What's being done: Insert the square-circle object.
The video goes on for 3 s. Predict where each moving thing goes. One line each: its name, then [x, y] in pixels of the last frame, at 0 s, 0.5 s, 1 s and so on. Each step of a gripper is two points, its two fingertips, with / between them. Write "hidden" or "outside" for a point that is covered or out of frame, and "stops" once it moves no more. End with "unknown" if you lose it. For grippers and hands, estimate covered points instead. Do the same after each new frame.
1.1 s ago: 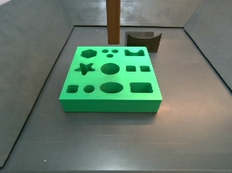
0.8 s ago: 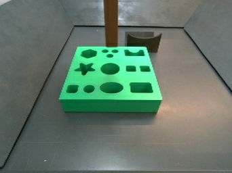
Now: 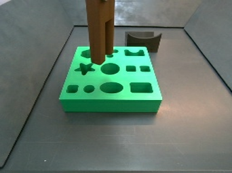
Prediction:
brown square-circle peg: [100, 14] [101, 15] [97, 29] [86, 44] [82, 51] [78, 58] [76, 62]
gripper: outside [102, 2]/outside [92, 19]/[87, 12] [76, 37]/[79, 28] [49, 51]/[57, 40] [60, 51]/[67, 41] [62, 63]/[68, 53]

